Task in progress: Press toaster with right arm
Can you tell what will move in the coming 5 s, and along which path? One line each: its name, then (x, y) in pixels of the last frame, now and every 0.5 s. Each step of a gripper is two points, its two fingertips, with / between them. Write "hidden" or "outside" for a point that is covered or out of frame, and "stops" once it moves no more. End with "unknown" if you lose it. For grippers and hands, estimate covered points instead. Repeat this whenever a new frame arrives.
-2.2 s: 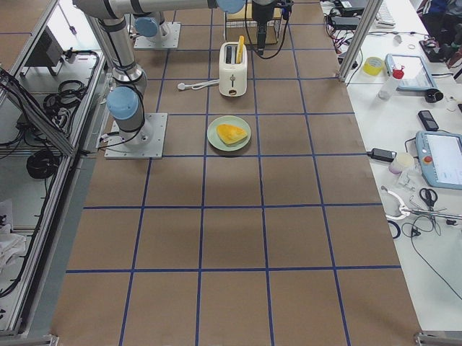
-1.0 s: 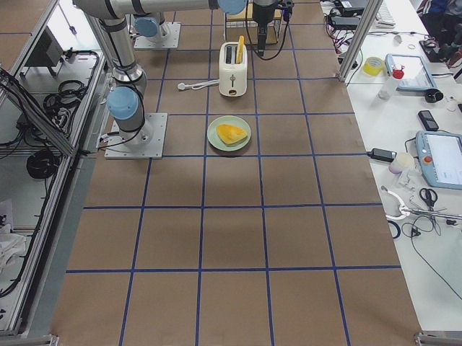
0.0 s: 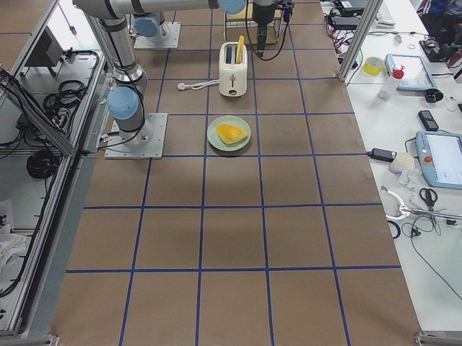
black robot gripper: (261, 56)/(261, 54) (258, 52)/(258, 51) (255, 49)/(256, 47) (253, 45)/(254, 44) (247, 56)/(248, 55) (241, 65)/(242, 65) (236, 70)/(237, 70) (233, 73)/(235, 73) (232, 74)/(234, 74) (232, 76)/(233, 76) (232, 79)/(233, 79)

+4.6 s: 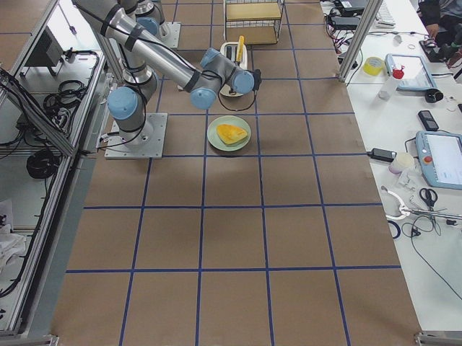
black robot gripper: (232, 76)/(233, 76) (232, 80)/(233, 80) (232, 82)/(233, 82) (232, 83)/(233, 83) (232, 85)/(233, 85) (232, 85)/(233, 85) (233, 82)/(234, 82) (234, 78)/(235, 78) (235, 74)/(237, 74) (244, 66)/(245, 65) (253, 57)/(254, 55)

